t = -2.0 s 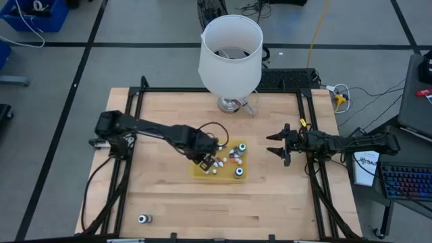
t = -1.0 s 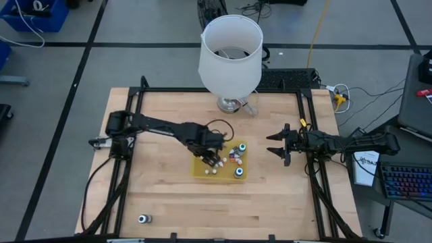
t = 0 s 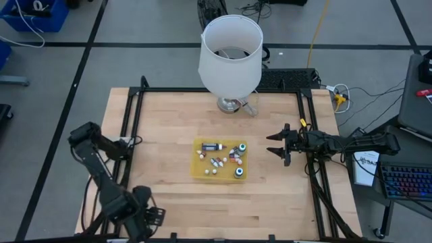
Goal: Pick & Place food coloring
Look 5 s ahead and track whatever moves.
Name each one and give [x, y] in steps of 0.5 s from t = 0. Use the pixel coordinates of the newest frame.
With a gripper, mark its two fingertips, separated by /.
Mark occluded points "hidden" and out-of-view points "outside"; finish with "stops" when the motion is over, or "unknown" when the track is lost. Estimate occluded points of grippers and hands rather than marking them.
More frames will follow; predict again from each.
robot's left gripper: [140, 214]/[151, 218] [138, 217]/[149, 220] [136, 218]/[148, 221] [137, 219]/[149, 222] [137, 221]/[148, 225] [142, 220]/[148, 222] [152, 211]/[157, 214] [159, 204]/[168, 209] [161, 204]/[168, 209] [173, 199]/[178, 204] [213, 180]/[215, 189]

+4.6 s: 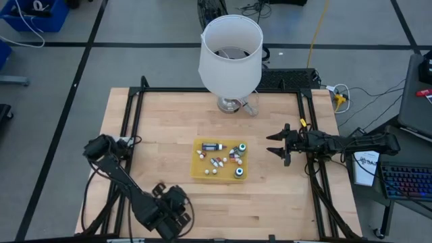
food coloring bottle with white cap: hidden hidden hidden [210, 150] [198, 154] hidden hidden hidden [198, 167] stops
robot's left gripper: [179, 198]/[183, 203] [221, 173]/[224, 182] [232, 150]/[235, 158] [214, 143]/[216, 151] [201, 151]/[204, 157] [195, 161]/[199, 166] [196, 165]/[200, 169] [196, 160]/[206, 170] [190, 145]/[194, 162] [189, 150]/[184, 169] [175, 141]/[171, 158]

